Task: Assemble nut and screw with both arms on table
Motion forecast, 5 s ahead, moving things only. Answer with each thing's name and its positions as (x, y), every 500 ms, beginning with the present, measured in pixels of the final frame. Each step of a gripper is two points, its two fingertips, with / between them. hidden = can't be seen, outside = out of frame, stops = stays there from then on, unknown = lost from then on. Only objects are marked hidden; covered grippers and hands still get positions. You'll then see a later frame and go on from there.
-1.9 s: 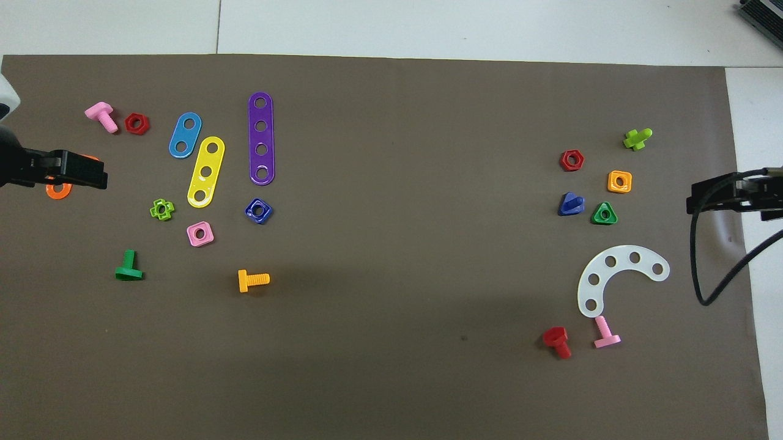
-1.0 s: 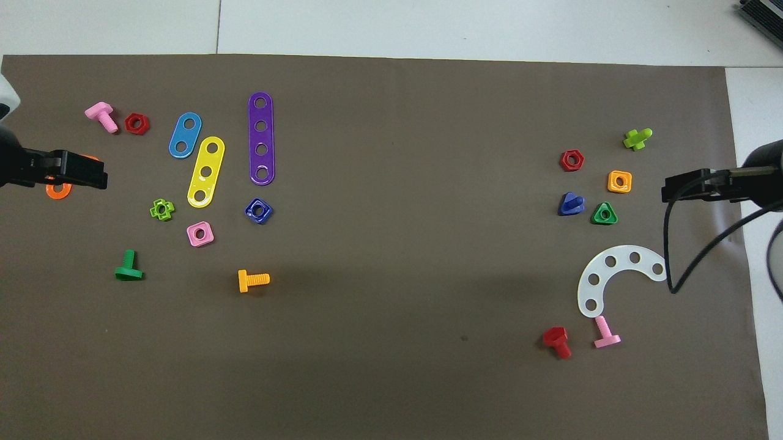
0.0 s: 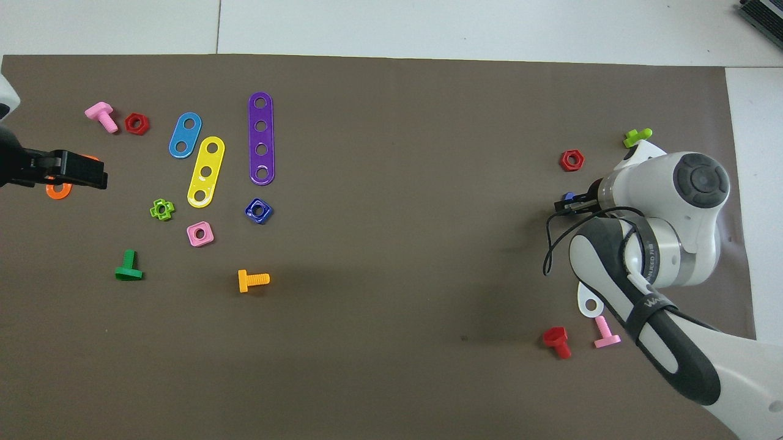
blue triangular-head screw: (571, 204) (571, 202) (568, 191) (532, 171) hidden hidden hidden (390, 205) stops
robot's left gripper: (99, 179)/(30, 178) (99, 179)/(30, 178) (99, 179)/(30, 178) (99, 179)/(30, 178) (100, 179)/(31, 178) (103, 179)/(34, 178) (158, 189)/(100, 186) (223, 180)/(178, 166) (255, 199)/(219, 182) (271, 216)/(239, 197) (272, 224)/(244, 205)
robot's right gripper: (594, 200)/(562, 207) (585, 205)/(569, 209) (582, 201)/(574, 202) (530, 172)/(520, 173) (425, 199)/(416, 199) (396, 208)/(388, 207) (402, 205)/(384, 203) (495, 168)/(446, 157) (650, 159)/(590, 149) (738, 199)/(669, 190) (740, 207)/(670, 201)

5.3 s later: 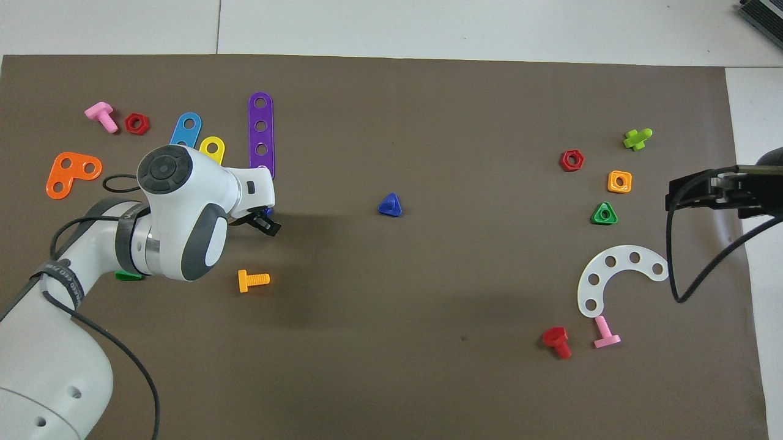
blue square nut: (258, 211) (262, 211) (265, 202) (291, 193) (343, 195) (379, 199) (391, 203) stops
robot's left gripper: (271, 223)/(246, 206) (266, 218)/(249, 207) (266, 208)/(247, 200) (306, 195)/(284, 195) (361, 197)/(338, 200) (394, 202)/(371, 207) (399, 202)/(377, 207) (404, 204)/(383, 208) (403, 204)/(382, 208) (399, 203)/(378, 206) (408, 199)/(367, 206)

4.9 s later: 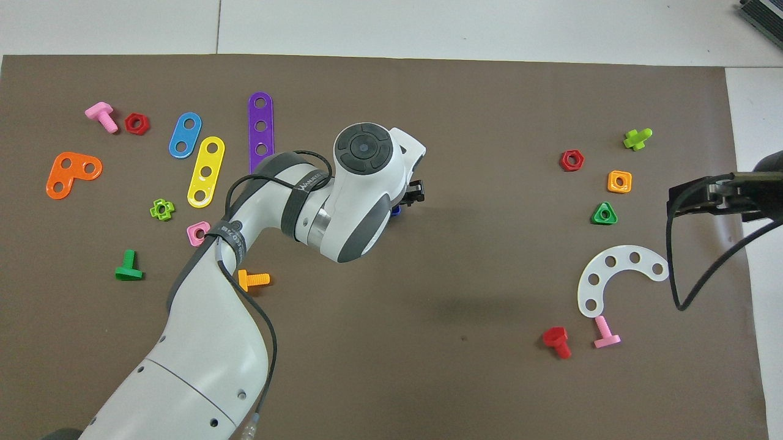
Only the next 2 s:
robot's left gripper: (406, 200)/(370, 206) (367, 166)/(324, 178) (197, 115)/(144, 126) (100, 140)/(35, 142) (75, 150)/(4, 150)

